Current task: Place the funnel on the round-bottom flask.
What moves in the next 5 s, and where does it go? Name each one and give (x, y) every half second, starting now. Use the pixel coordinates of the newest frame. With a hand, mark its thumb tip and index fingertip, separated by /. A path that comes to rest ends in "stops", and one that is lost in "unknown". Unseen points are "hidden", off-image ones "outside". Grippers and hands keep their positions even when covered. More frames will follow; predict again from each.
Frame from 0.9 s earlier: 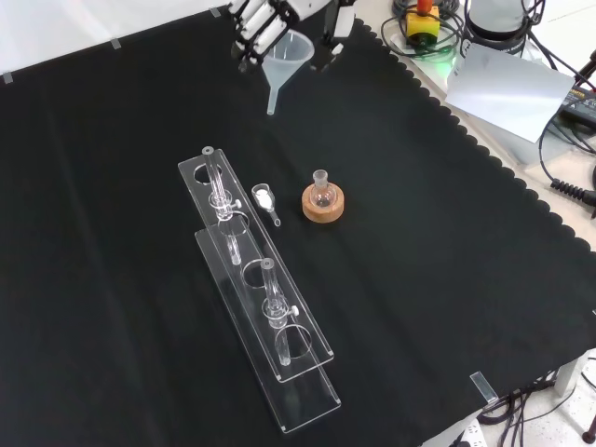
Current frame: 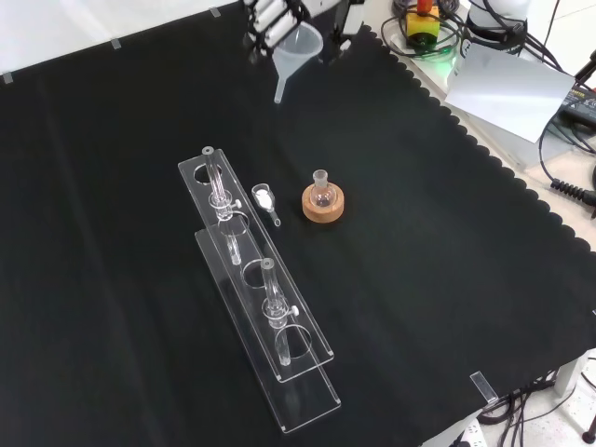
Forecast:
translucent plastic funnel: (295, 54) (305, 79) (316, 98) (324, 112) (328, 122) (329, 128) (331, 134) (329, 138) (327, 142) (326, 144) (323, 145)
white five-fingered robot hand: (322, 61)/(254, 59) (332, 86)/(268, 89) (343, 104)/(281, 112) (351, 116)/(289, 128) (354, 125)/(293, 139) (355, 131)/(295, 146) (356, 137)/(298, 152) (355, 141)/(296, 157) (352, 144)/(293, 160) stops

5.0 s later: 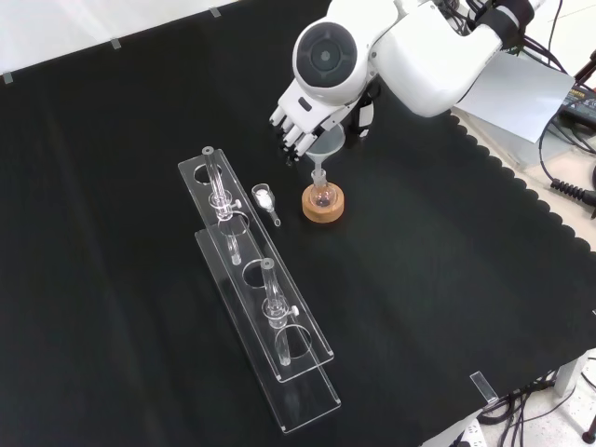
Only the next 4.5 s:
translucent plastic funnel: (323, 145) (322, 148) (322, 149) (323, 151) (323, 153) (321, 157) (319, 162) stops
white five-fingered robot hand: (348, 146)/(290, 163) (348, 149)/(289, 167) (348, 151)/(289, 169) (349, 153)/(290, 171) (351, 154)/(290, 173) (354, 157)/(288, 175) (358, 160)/(285, 177) (362, 155)/(284, 172) (356, 135)/(277, 143) (336, 109)/(262, 109)

